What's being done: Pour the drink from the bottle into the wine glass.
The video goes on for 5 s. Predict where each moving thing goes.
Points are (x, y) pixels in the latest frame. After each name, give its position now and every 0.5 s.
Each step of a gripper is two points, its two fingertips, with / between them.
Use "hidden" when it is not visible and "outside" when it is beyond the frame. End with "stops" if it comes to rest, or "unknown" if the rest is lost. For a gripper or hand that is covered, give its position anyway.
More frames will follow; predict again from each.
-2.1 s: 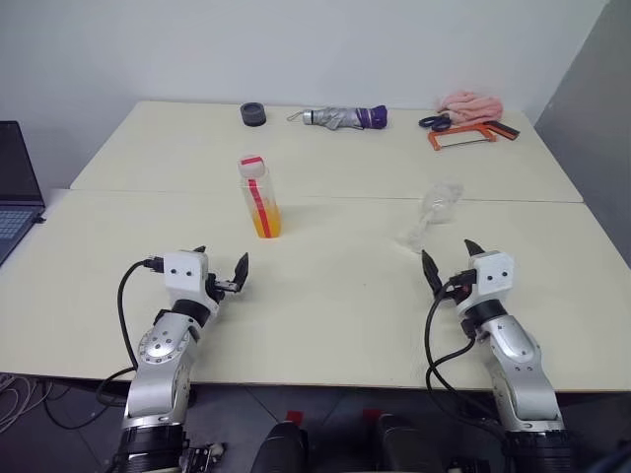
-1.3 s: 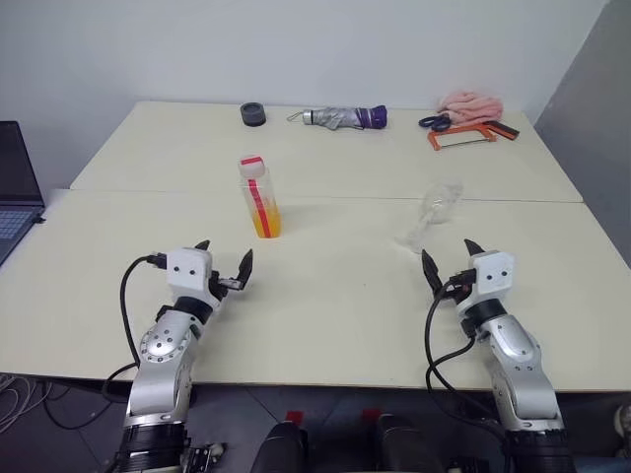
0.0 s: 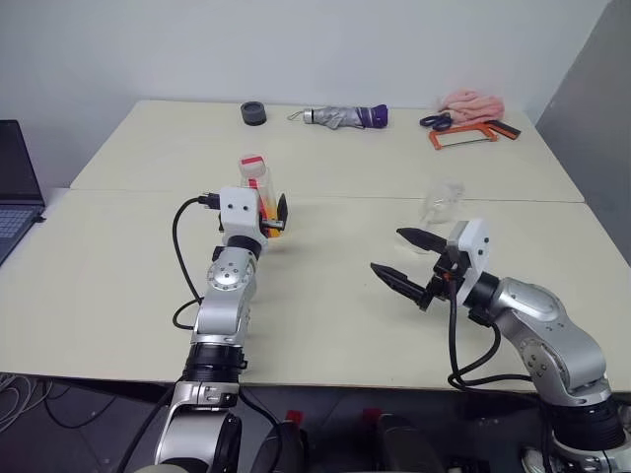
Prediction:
clear juice bottle with red stripe: (259, 200) (259, 200) (259, 200) (266, 203) (276, 207) (304, 225) (345, 252) (352, 257) (350, 258) (347, 257) (344, 253)
white bottle cap with red stripe: (251, 166) (251, 166) (251, 166) (259, 169) (271, 173) (303, 193) (350, 224) (357, 228) (355, 227) (352, 226) (348, 222)
left gripper: (243, 192)/(284, 193) (239, 185)/(283, 185) (234, 178)/(282, 178) (242, 178)/(287, 180) (259, 181)/(294, 185) (299, 197)/(324, 209) (358, 227)/(367, 250) (368, 235)/(372, 259) (368, 235)/(373, 260) (365, 234)/(370, 259) (361, 230)/(365, 254)
right gripper: (371, 263)/(396, 230) (364, 264)/(388, 228) (358, 263)/(382, 227) (358, 263)/(382, 227) (360, 263)/(384, 227) (362, 259)/(388, 224) (347, 242)/(378, 206) (336, 232)/(362, 205) (339, 235)/(351, 212) (342, 233)/(360, 202) (332, 223)/(369, 189)

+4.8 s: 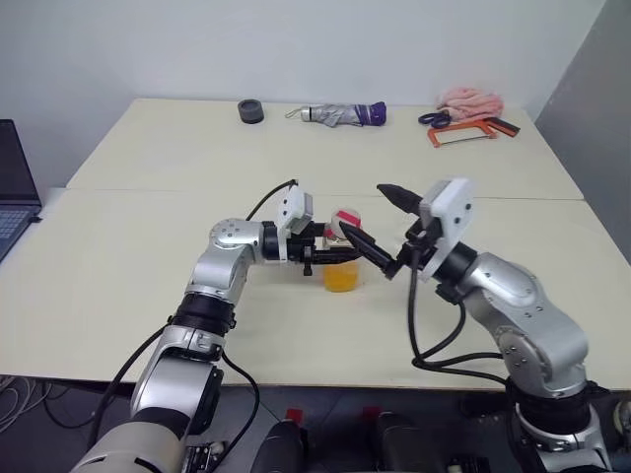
clear juice bottle with red stripe: (342, 253) (347, 253) (349, 252) (351, 253) (354, 248) (355, 247) (357, 245) (350, 251) stops
white bottle cap with red stripe: (346, 222) (352, 223) (353, 223) (356, 221) (359, 217) (361, 216) (363, 215) (354, 220) stops
left gripper: (359, 230)/(364, 253) (365, 232)/(368, 255) (365, 232)/(369, 255) (369, 231)/(374, 255) (372, 225)/(378, 247) (373, 223)/(379, 246) (374, 222)/(380, 245) (367, 229)/(372, 252) stops
right gripper: (339, 222)/(377, 186) (320, 226)/(357, 194) (329, 226)/(347, 206) (339, 235)/(346, 201) (340, 230)/(378, 200) (341, 222)/(376, 201) (342, 214)/(375, 202) (336, 229)/(358, 208) (351, 240)/(368, 204) (331, 229)/(360, 189) (339, 224)/(370, 187)

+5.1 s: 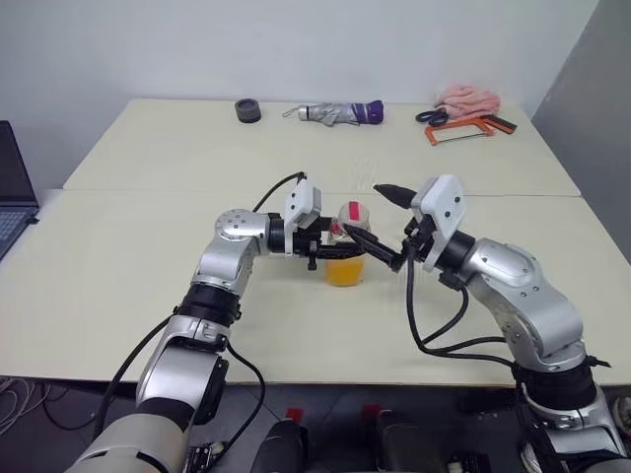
clear juice bottle with red stripe: (347, 248) (341, 247) (341, 246) (342, 246) (343, 247) (343, 249) (343, 249) (323, 229) (300, 205) (223, 181) (215, 187)
white bottle cap with red stripe: (354, 215) (347, 216) (347, 214) (348, 214) (349, 214) (349, 214) (353, 210) (409, 241) (463, 290) hidden hidden
left gripper: (365, 226)/(369, 249) (360, 225)/(363, 248) (360, 224)/(363, 247) (360, 224)/(363, 247) (362, 224)/(365, 248) (363, 228)/(366, 251) (363, 228)/(366, 251) (335, 206)/(346, 227) (303, 178)/(321, 196) (209, 158)/(239, 161) (198, 170)/(241, 173)
right gripper: (342, 224)/(373, 187) (346, 235)/(375, 194) (331, 229)/(359, 189) (330, 233)/(357, 194) (332, 227)/(356, 196) (332, 217)/(347, 196) (334, 215)/(348, 189) (389, 237)/(412, 215) (440, 276)/(473, 256) (312, 245)/(337, 209) (297, 243)/(324, 208)

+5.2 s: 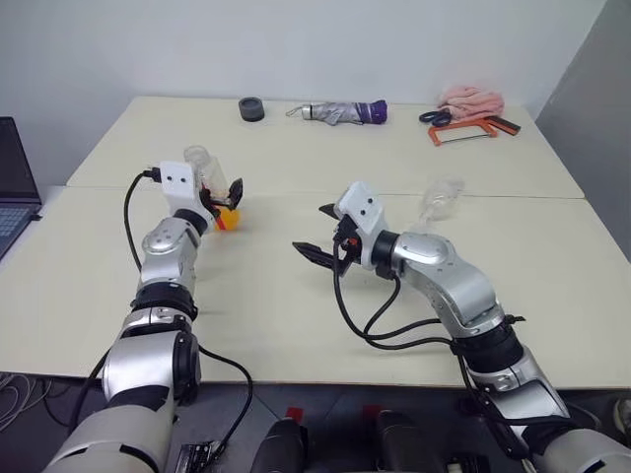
clear juice bottle with red stripe: (212, 189) (213, 189) (215, 188) (212, 189) (205, 191) (204, 192) (205, 191) (206, 192) (205, 195) (201, 195) (200, 196)
clear wine glass: (432, 214) (432, 214) (432, 214) (430, 213) (426, 210) (420, 205) (415, 188) (411, 183) (416, 204) (343, 199) (321, 204)
left gripper: (194, 174)/(242, 178) (207, 200)/(250, 208) (222, 221)/(260, 235) (263, 240)/(287, 266) (314, 249)/(323, 292) (320, 254)/(327, 298) (320, 256)/(327, 301) (314, 255)/(324, 297) (303, 247)/(319, 286) (264, 237)/(287, 270) (249, 223)/(277, 256)
right gripper: (292, 242)/(318, 208) (325, 236)/(355, 210) (364, 222)/(396, 204) (401, 215)/(428, 211) (415, 214)/(431, 224) (402, 212)/(414, 219) (397, 210)/(404, 207) (397, 211)/(405, 208) (396, 227)/(404, 224) (329, 223)/(337, 219) (306, 232)/(322, 221)

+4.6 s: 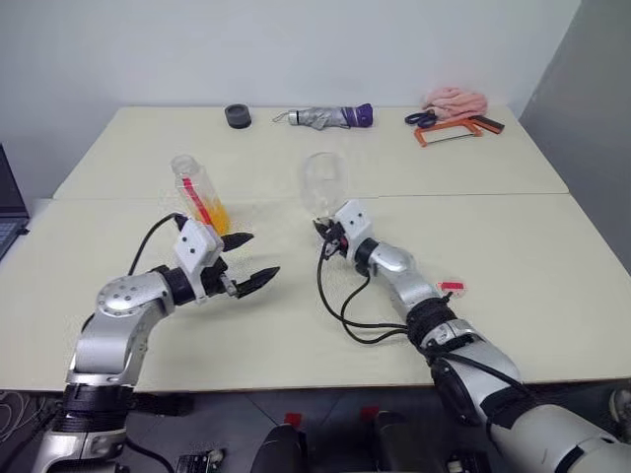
clear juice bottle with red stripe: (200, 195) (200, 196) (200, 196) (203, 195) (207, 194) (213, 193) (215, 192) (215, 192) (215, 192) (237, 180) (275, 148)
clear wine glass: (324, 196) (320, 206) (318, 211) (322, 210) (327, 210) (332, 210) stops
left gripper: (254, 236)/(280, 267) (248, 219)/(276, 253) (245, 209)/(275, 243) (238, 217)/(272, 245) (204, 236)/(246, 247) (191, 226)/(237, 230) (188, 213)/(236, 214) (192, 201)/(239, 201) (195, 192)/(240, 192) (220, 177)/(255, 180) (265, 140)/(290, 154)
right gripper: (313, 221)/(320, 217) (305, 235)/(323, 222) (304, 251)/(328, 229) (326, 276)/(346, 246) (345, 299)/(362, 260) (335, 302)/(354, 261) (328, 297)/(348, 255) (321, 284)/(343, 242) (316, 272)/(340, 233) (319, 261)/(346, 224) (332, 241)/(365, 209)

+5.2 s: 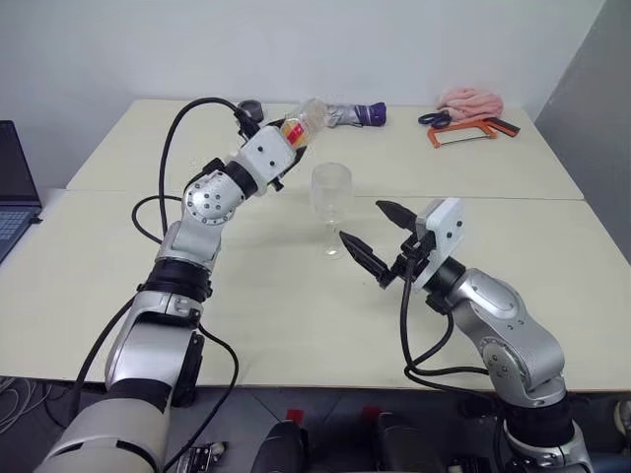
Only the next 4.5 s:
clear juice bottle with red stripe: (294, 131) (294, 134) (292, 135) (290, 129) (288, 125) (286, 121) stops
left gripper: (288, 119)/(309, 141) (296, 117)/(305, 151) (299, 118)/(301, 151) (298, 113)/(299, 146) (295, 107)/(296, 140) (294, 102)/(295, 136) stops

